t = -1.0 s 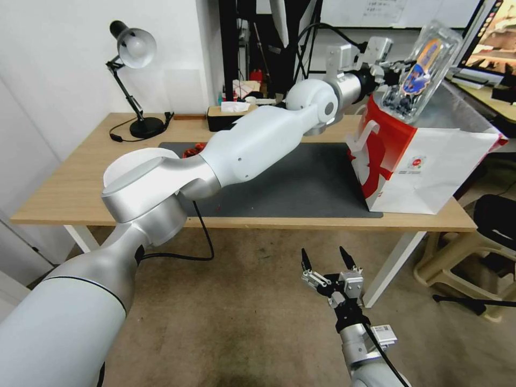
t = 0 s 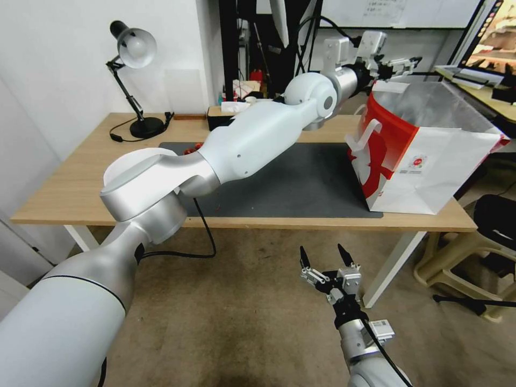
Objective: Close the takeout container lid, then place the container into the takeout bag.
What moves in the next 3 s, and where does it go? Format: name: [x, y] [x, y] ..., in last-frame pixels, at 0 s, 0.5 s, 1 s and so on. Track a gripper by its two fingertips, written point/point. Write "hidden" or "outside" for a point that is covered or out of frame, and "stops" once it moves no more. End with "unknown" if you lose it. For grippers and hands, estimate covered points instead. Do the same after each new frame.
robot's left gripper: [388, 53]/[425, 54] [366, 69]/[413, 65] [294, 108]/[332, 107] [245, 143]/[280, 144] [190, 176]/[226, 176] [170, 213]/[207, 211] [166, 238]/[204, 236]
robot's right gripper: [337, 245]/[301, 248] [338, 246]/[302, 248] [340, 248]/[304, 251] [355, 239]/[314, 244] [365, 231]/[322, 237] [384, 230]/[341, 232] [383, 235]/[341, 235]

